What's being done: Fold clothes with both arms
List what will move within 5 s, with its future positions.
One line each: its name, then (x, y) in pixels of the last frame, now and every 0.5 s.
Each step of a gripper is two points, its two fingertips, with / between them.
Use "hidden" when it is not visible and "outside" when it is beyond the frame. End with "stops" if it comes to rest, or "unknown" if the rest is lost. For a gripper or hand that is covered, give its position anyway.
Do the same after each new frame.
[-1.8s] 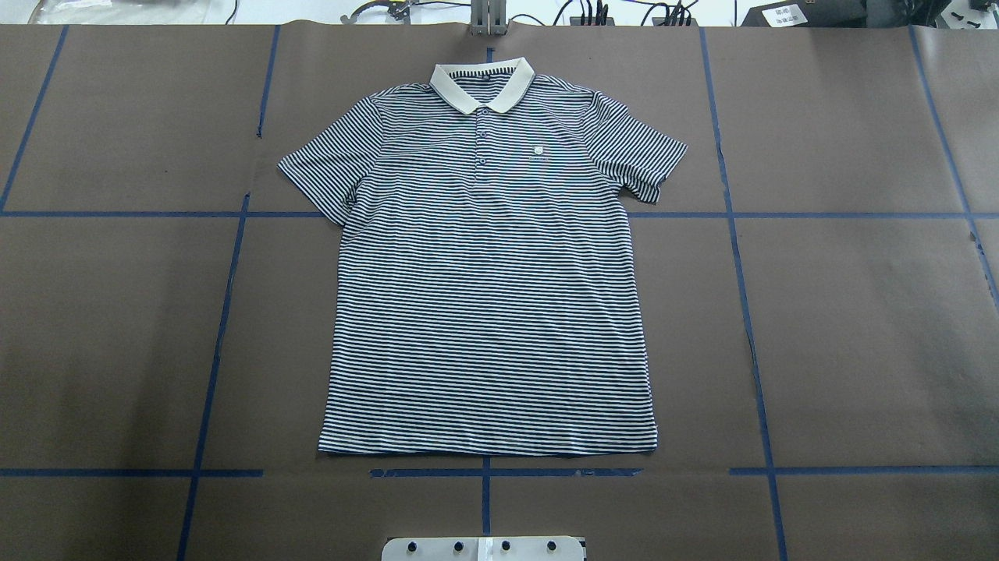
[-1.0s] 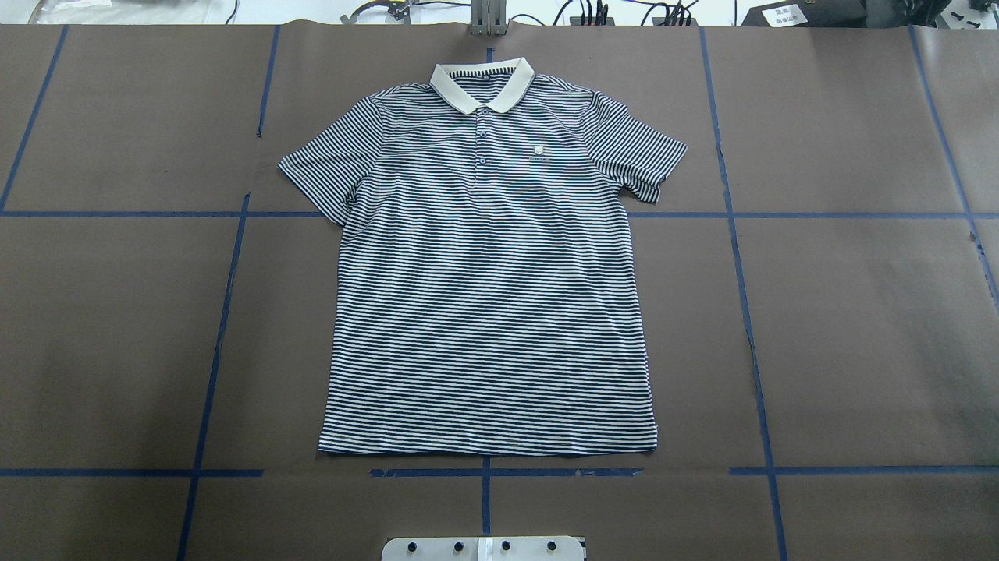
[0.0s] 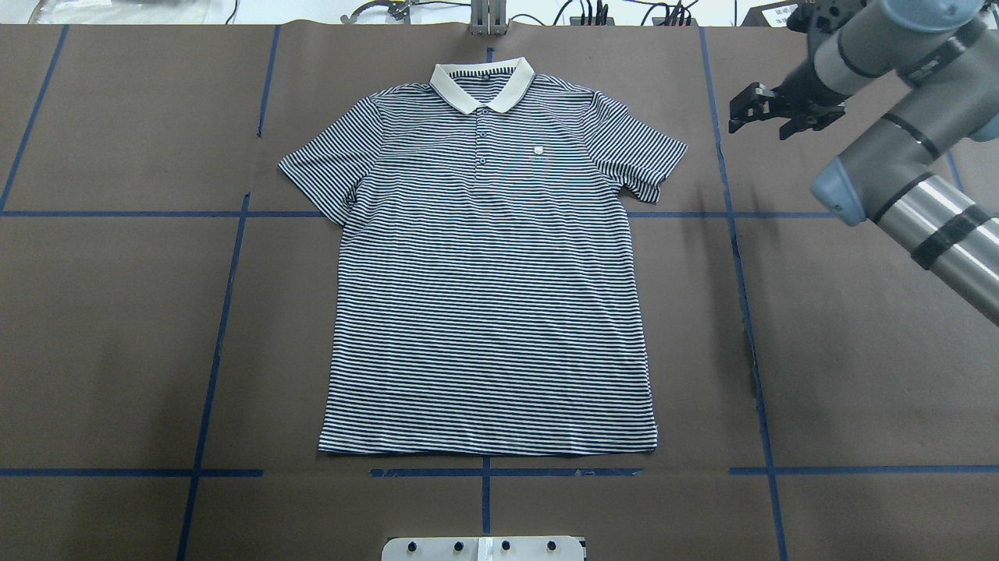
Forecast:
robot's left gripper: outside outside outside outside outside outside outside/(39, 114) (117, 90)/(170, 94) (214, 123)/(263, 125) (264, 161)/(305, 163) (269, 166)/(302, 167)
robot's right gripper: (732, 128)/(782, 135) (666, 124)/(703, 136) (665, 139)/(693, 147) (676, 145)/(682, 146) (613, 136)/(613, 136) (555, 133)/(555, 133) (543, 131)/(543, 131) (521, 126)/(529, 129) (496, 110)/(544, 131) (547, 125)/(599, 149) (557, 128)/(609, 151)

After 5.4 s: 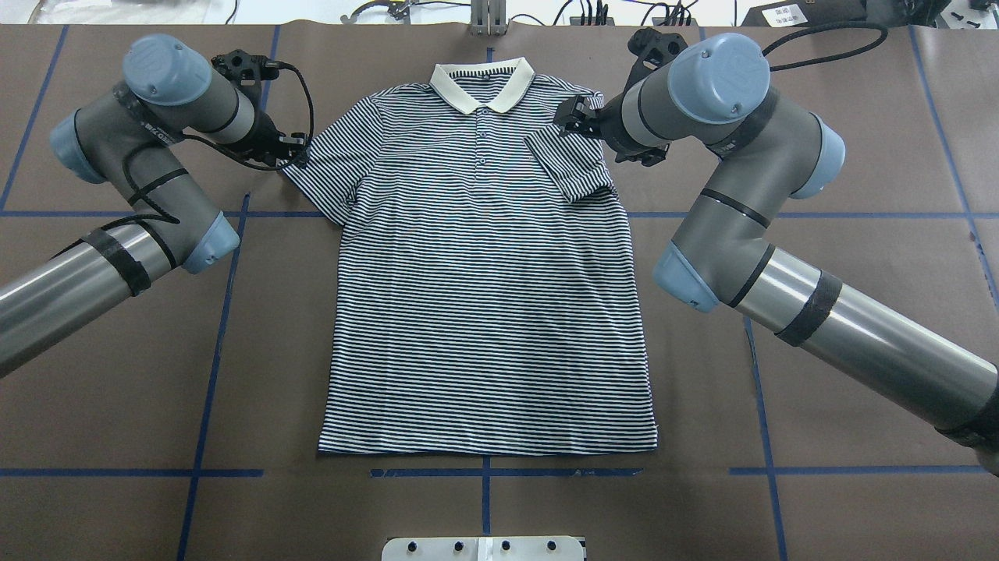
robot's left gripper: (277, 164)/(305, 165) (309, 148)/(309, 148) (388, 128)/(388, 128) (429, 129)/(430, 129) (413, 132)/(447, 126) (365, 169)/(414, 161) (346, 188)/(394, 179) (343, 190)/(392, 180) (332, 196)/(381, 186) (296, 289)/(348, 276) (301, 427)/(356, 409)
robot's right gripper: (564, 132)/(615, 155) (568, 133)/(618, 156) (601, 153)/(652, 176) (621, 166)/(672, 189) (613, 195)/(664, 220) (599, 322)/(654, 348) (616, 420)/(660, 447) (632, 431)/(666, 452) (645, 435)/(650, 438) (642, 428)/(643, 428) (642, 426)/(643, 426)

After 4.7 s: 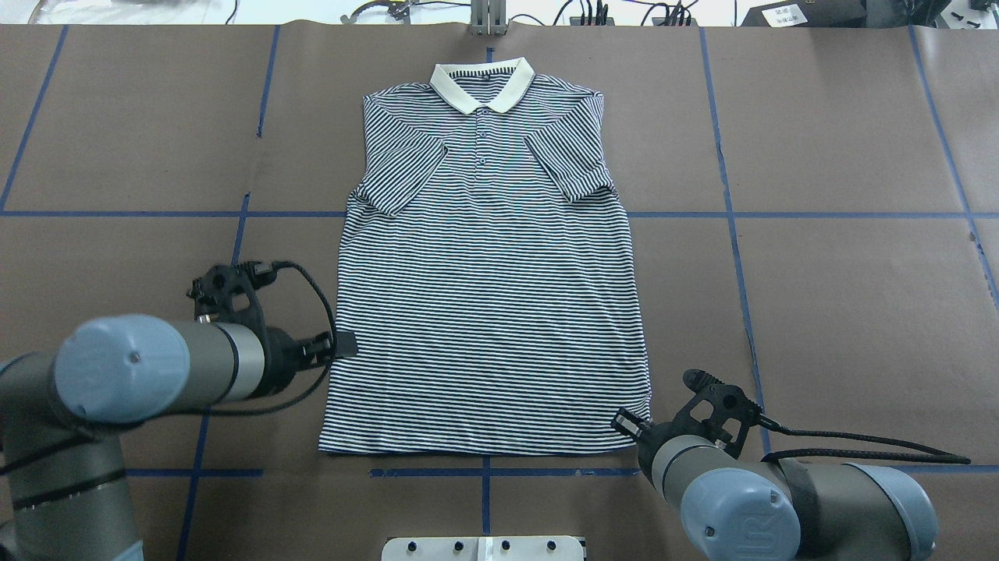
striped polo shirt: (487, 270) (487, 270) (487, 270) (487, 280) (487, 290) (487, 299) (488, 279) (489, 258) (488, 227) (487, 211) (486, 201)
robot's left gripper: (297, 355)/(352, 340) (303, 444)/(357, 426) (306, 448)/(355, 432) (319, 445)/(344, 437) (332, 442)/(333, 442) (333, 472)/(334, 472) (337, 476)/(337, 476) (338, 351)/(339, 350) (336, 216)/(337, 215) (336, 161)/(336, 160) (330, 129)/(330, 128)
robot's right gripper: (641, 426)/(642, 427) (642, 426)/(643, 426) (644, 426)/(645, 426) (643, 426)/(644, 426) (641, 430)/(642, 431) (642, 480)/(643, 480) (652, 469)/(653, 470) (625, 336)/(626, 337) (612, 195)/(613, 196) (600, 127)/(601, 128) (605, 120)/(605, 121)

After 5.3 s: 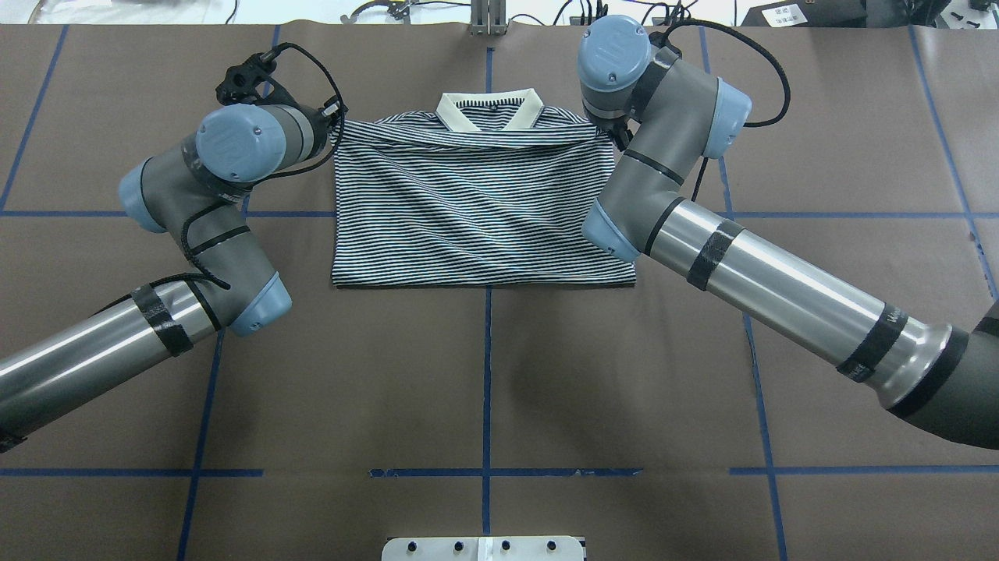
striped polo shirt: (485, 198) (485, 198) (485, 198) (485, 198) (485, 198) (485, 198) (485, 198) (485, 198) (485, 198) (488, 202) (511, 236)
robot's left gripper: (328, 127)/(329, 127) (333, 126)/(333, 126) (334, 129)/(336, 127) (336, 126)/(345, 119) stops
robot's right gripper: (607, 125)/(608, 126) (613, 127)/(614, 128) (608, 122)/(609, 124) (596, 106)/(614, 133) (602, 140)/(633, 185) (614, 211)/(649, 254) (617, 233)/(651, 273) (619, 246)/(649, 282) (622, 266)/(637, 283) (628, 276)/(628, 276) (643, 342)/(644, 343)

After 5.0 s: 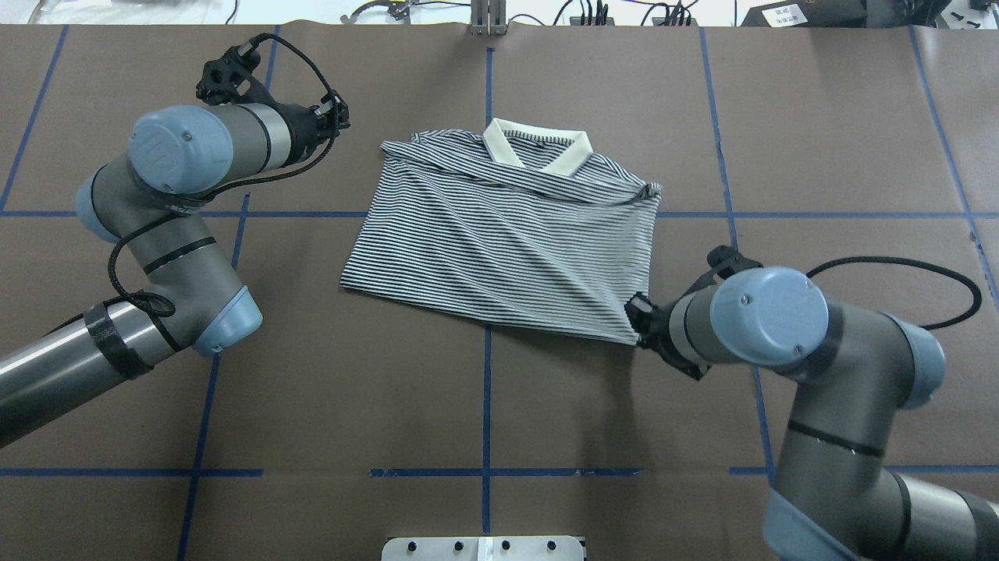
striped polo shirt: (509, 232) (556, 351) (565, 385) (565, 385) (565, 385) (565, 385) (565, 385) (565, 385) (552, 379) (510, 336) (478, 297)
robot's left gripper: (337, 129)/(346, 121) (346, 138)/(355, 130) (366, 155)/(376, 147) (368, 215)/(382, 206) (372, 306)/(394, 292) (372, 351)/(396, 337) (373, 364)/(397, 351) (385, 355)/(389, 353) (373, 325)/(374, 324) (357, 211)/(358, 210) (370, 121)/(371, 120)
robot's right gripper: (643, 337)/(644, 338) (657, 518)/(658, 519) (653, 534)/(687, 559) (647, 368)/(712, 419) (669, 254)/(732, 300) (677, 230)/(738, 275) (679, 229)/(739, 274) (679, 230)/(739, 275) (679, 230)/(739, 275) (681, 228)/(741, 273) (673, 223)/(732, 268)

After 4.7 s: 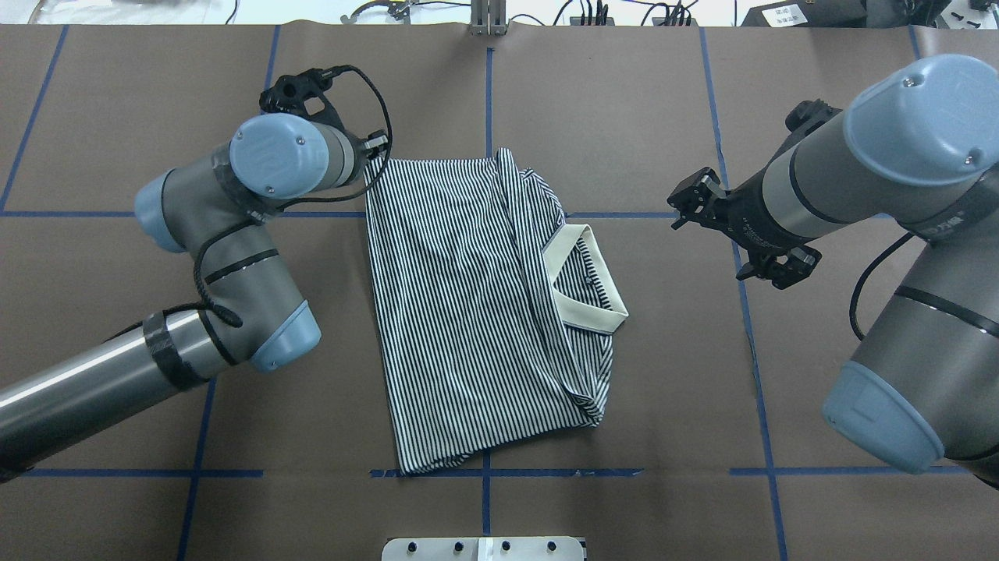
striped polo shirt: (489, 312) (470, 286) (457, 270) stops
robot's left gripper: (362, 163)/(363, 163) (380, 109)/(381, 108) (369, 104)/(390, 93) (326, 117)/(347, 106) (313, 124)/(333, 113) stops
robot's right gripper: (678, 226)/(737, 271) (666, 220)/(724, 265) (613, 227)/(670, 270) (532, 303)/(595, 327) (497, 351)/(561, 348) (486, 356)/(544, 370) (518, 343)/(558, 377) (518, 354)/(552, 389) (520, 359)/(552, 392) (523, 365)/(548, 391) (528, 375)/(540, 387)

